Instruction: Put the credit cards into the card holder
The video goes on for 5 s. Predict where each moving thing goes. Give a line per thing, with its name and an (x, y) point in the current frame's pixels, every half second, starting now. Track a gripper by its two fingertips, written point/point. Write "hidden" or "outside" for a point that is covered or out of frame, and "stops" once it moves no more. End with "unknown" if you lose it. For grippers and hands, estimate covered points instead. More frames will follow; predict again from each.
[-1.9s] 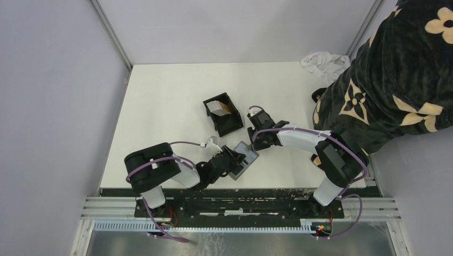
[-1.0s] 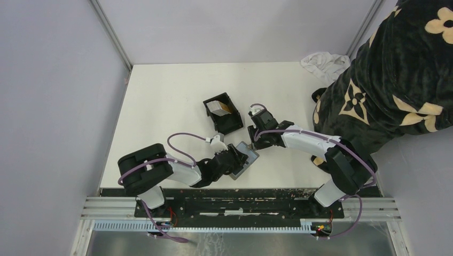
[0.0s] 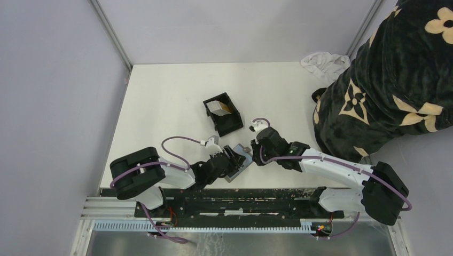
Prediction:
robot's left gripper: (236, 161)/(245, 157) (237, 161)/(245, 157) (236, 163)/(243, 157) (236, 163)/(242, 158) (235, 162)/(241, 157) (234, 161)/(239, 156) (234, 161)/(240, 156) (233, 162)/(239, 157) (228, 161)/(235, 157) (224, 157)/(232, 155) (223, 150)/(230, 148)
robot's right gripper: (252, 159)/(254, 158) (243, 166)/(243, 166) (240, 168)/(240, 168) (237, 170)/(237, 170) (234, 169)/(234, 169) (234, 166)/(234, 166) (238, 162)/(238, 162) (239, 160)/(239, 160) (233, 151)/(239, 147) stops

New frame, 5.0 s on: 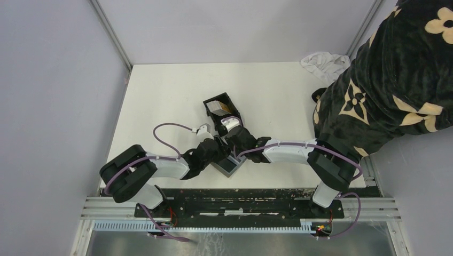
robot's left gripper: (224, 150)/(231, 147) (222, 144)/(230, 142) (223, 132)/(233, 131) (202, 119)/(212, 114) (197, 122)/(206, 117) (199, 122)/(207, 117) (203, 121)/(209, 117) (207, 124)/(212, 120) stops
robot's right gripper: (234, 148)/(240, 144) (236, 145)/(242, 141) (235, 139)/(241, 136) (221, 110)/(234, 103) (216, 102)/(227, 95) (213, 105)/(223, 101) (214, 107)/(223, 105) (216, 107)/(222, 106) stops

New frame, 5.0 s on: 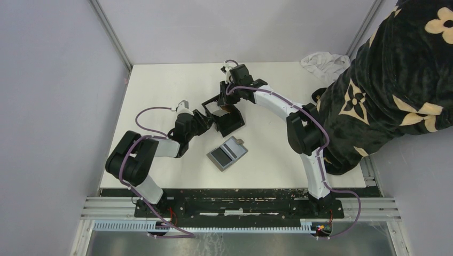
gold card with black stripe: (225, 107) (226, 104) (233, 123) (238, 142) (237, 153) (236, 155) (236, 156) (236, 155) (234, 152) stops
robot's left gripper: (208, 123)/(213, 119) (207, 120)/(213, 116) (205, 119)/(211, 116) (222, 133)/(227, 133) (228, 142)/(231, 146) (230, 148)/(233, 151) (234, 155)/(234, 155) (229, 158)/(229, 158) (233, 152)/(233, 152) stops
robot's right gripper: (218, 104)/(220, 104) (227, 99)/(227, 99) (235, 105)/(235, 105) (242, 139)/(242, 139) (241, 148)/(241, 148) (239, 148)/(239, 148) (238, 148)/(238, 148) (239, 140)/(242, 139) (239, 147)/(243, 146) stops

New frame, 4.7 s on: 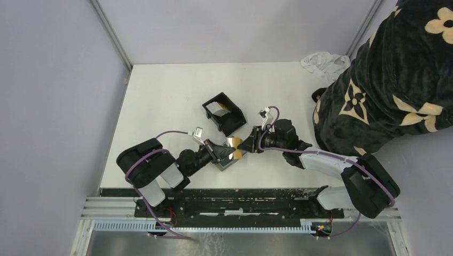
gold card with black stripe: (235, 149) (235, 149) (234, 148) (233, 148) (234, 145) (236, 142) (238, 141) stops
robot's left gripper: (235, 148)/(235, 148) (234, 148)/(234, 148) (235, 148)/(235, 148) (231, 148)/(233, 147) (223, 147)/(226, 144) (215, 145)/(219, 143) (220, 151)/(225, 149) (219, 144)/(224, 142) (216, 152)/(221, 150) (217, 157)/(220, 156) (217, 159)/(220, 158)
robot's right gripper: (237, 147)/(240, 147) (238, 147)/(241, 147) (237, 148)/(239, 148) (234, 147)/(234, 147) (236, 142)/(236, 142) (237, 143)/(237, 143) (238, 138)/(238, 138) stops

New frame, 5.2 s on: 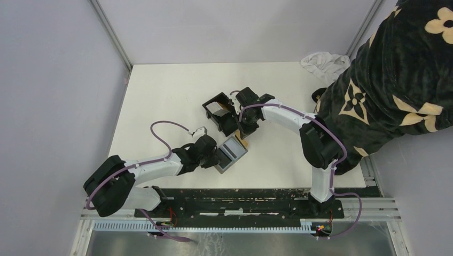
gold card with black stripe: (242, 140) (243, 140) (243, 141) (243, 143) (242, 144) (235, 145) (231, 148) (229, 149) stops
robot's left gripper: (216, 161)/(220, 159) (217, 160)/(220, 159) (217, 160)/(220, 159) (217, 160)/(220, 159) (216, 161)/(219, 160) (216, 160)/(219, 160) (211, 160)/(214, 159) (207, 159)/(210, 158) (208, 159)/(211, 158) (209, 162)/(211, 161) (210, 163)/(212, 162)
robot's right gripper: (242, 137)/(242, 137) (243, 138)/(243, 138) (244, 137)/(244, 137) (243, 142)/(243, 142) (241, 143)/(241, 143) (235, 143)/(235, 143) (230, 148)/(230, 148) stops

